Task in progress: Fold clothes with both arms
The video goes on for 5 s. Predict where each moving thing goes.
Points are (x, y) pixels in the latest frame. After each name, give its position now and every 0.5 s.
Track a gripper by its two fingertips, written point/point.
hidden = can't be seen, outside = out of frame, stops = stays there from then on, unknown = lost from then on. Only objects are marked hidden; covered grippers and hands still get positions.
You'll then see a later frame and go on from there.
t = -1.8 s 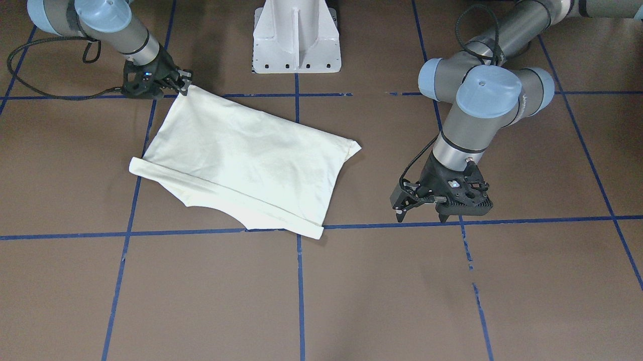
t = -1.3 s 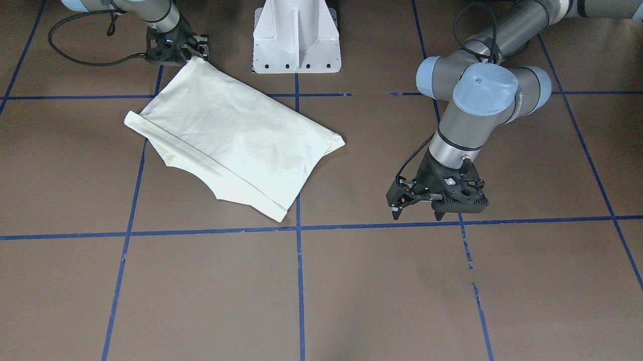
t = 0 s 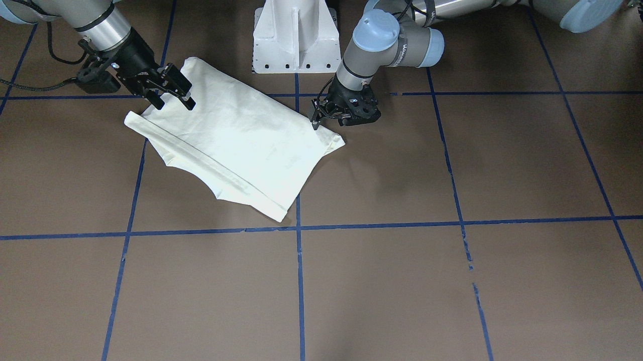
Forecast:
white shirt: (232, 139) (232, 139) (232, 139) (250, 158) (274, 182) (284, 200) (289, 211) stops
robot's left gripper: (338, 125)/(314, 128) (338, 132)/(315, 135) (337, 135)/(319, 139) (334, 147)/(333, 147) (352, 212)/(350, 213) (351, 271)/(349, 272) (346, 286)/(344, 287) (378, 293)/(350, 299) (404, 243)/(365, 246) (413, 197)/(373, 197) (414, 190)/(374, 190)
robot's right gripper: (193, 109)/(164, 109) (194, 111)/(165, 110) (194, 110)/(165, 110) (193, 111)/(165, 111) (193, 112)/(164, 111) (190, 116)/(162, 115) (189, 120)/(161, 118) (193, 131)/(164, 129) (216, 151)/(182, 146) (242, 152)/(207, 147) (254, 146)/(221, 141)

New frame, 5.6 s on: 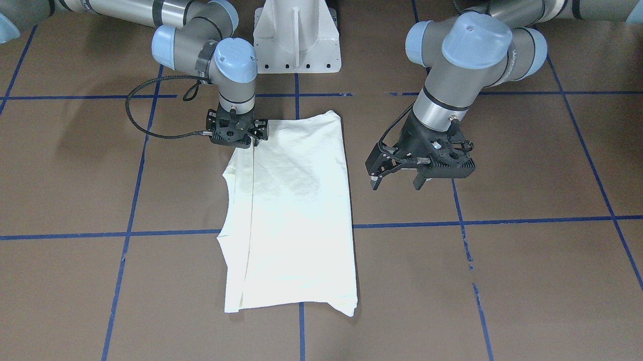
robot's left gripper: (413, 189)/(373, 188) (410, 188)/(371, 187) (407, 186)/(368, 186) (404, 185)/(365, 184) (401, 183)/(362, 181) (398, 181)/(359, 180) (398, 181)/(360, 179) (395, 175)/(356, 172) stops
robot's right gripper: (255, 144)/(222, 139) (254, 141)/(221, 136) (251, 141)/(219, 135) (247, 142)/(214, 135) (237, 143)/(204, 135) (224, 148)/(190, 140) (232, 149)/(196, 144) (238, 161)/(201, 159) (238, 182)/(202, 182) (244, 192)/(208, 191) (235, 196)/(199, 194)

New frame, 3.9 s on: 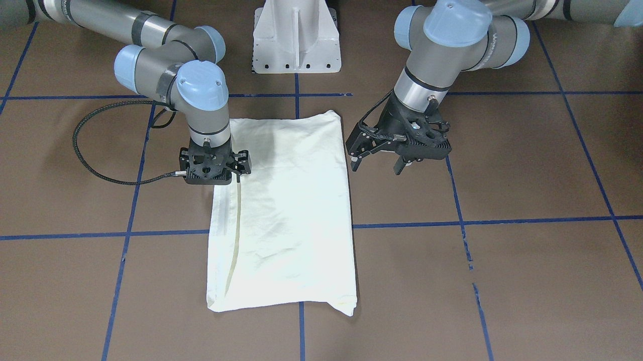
robot's left gripper: (393, 174)/(353, 170) (393, 173)/(353, 169) (392, 173)/(352, 169) (392, 173)/(352, 169) (390, 171)/(351, 168) (362, 145)/(329, 150) (346, 128)/(321, 137) (339, 118)/(317, 126) (343, 120)/(325, 128) (341, 120)/(325, 127) (334, 124)/(331, 125)
robot's right gripper: (238, 180)/(201, 179) (244, 192)/(208, 191) (236, 196)/(200, 194) (220, 201)/(184, 198) (218, 197)/(181, 196) (219, 174)/(180, 175) (224, 160)/(185, 160) stops

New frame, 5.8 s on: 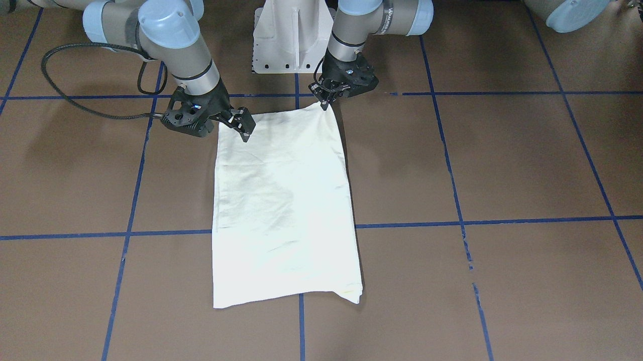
white shirt: (283, 208) (283, 206) (283, 205) (283, 204) (283, 203) (283, 203) (282, 201) (285, 189) (289, 175) stops
robot's left gripper: (325, 108)/(323, 109) (323, 107)/(322, 107) (321, 105)/(320, 106) (320, 104)/(318, 105) (318, 103)/(316, 104) (317, 103)/(315, 104) (316, 102)/(314, 103) (314, 98)/(312, 99) (315, 69)/(314, 69) (320, 63)/(319, 63) (334, 107)/(332, 108)
robot's right gripper: (247, 140)/(214, 132) (252, 134)/(226, 120) (249, 130)/(225, 115) (248, 129)/(224, 113) (249, 129)/(226, 114) (248, 128)/(229, 116) (243, 125)/(241, 124) (246, 124)/(245, 124) (247, 100)/(246, 99) (259, 85)/(258, 85) (257, 123)/(256, 123)

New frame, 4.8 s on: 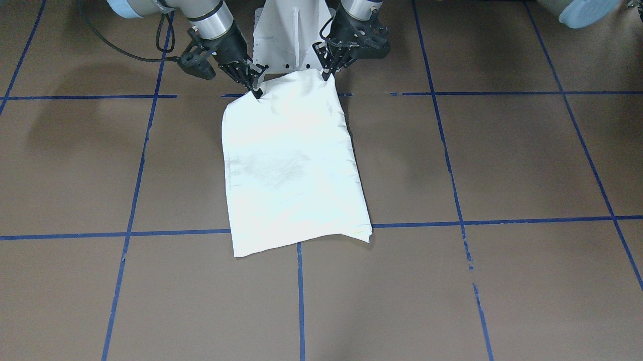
white shirt: (292, 163) (294, 184) (295, 204) (295, 216) (295, 219) stops
robot's left gripper: (327, 81)/(325, 81) (340, 152)/(338, 152) (341, 186)/(339, 186) (341, 194)/(339, 195) (367, 229)/(349, 233) (384, 234)/(347, 238) (385, 219)/(353, 221) (380, 208)/(351, 211) (384, 202)/(355, 204) stops
robot's right gripper: (260, 98)/(259, 98) (253, 163)/(252, 162) (261, 210)/(260, 209) (261, 231)/(259, 230) (269, 255)/(252, 237) (273, 254)/(248, 230) (283, 237)/(255, 217) (281, 232)/(250, 215) (272, 239)/(238, 227) (253, 252)/(217, 241) (219, 279)/(180, 268)

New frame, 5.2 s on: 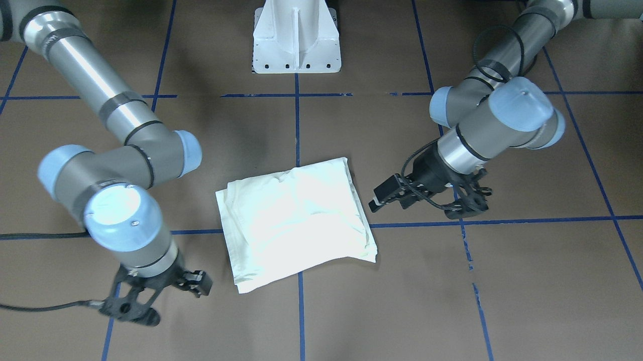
robot's left gripper: (399, 207)/(370, 209) (509, 248)/(473, 243) outside outside outside outside outside stops
robot's right gripper: (200, 293)/(158, 283) (64, 308)/(9, 305) outside outside outside outside outside outside outside outside outside

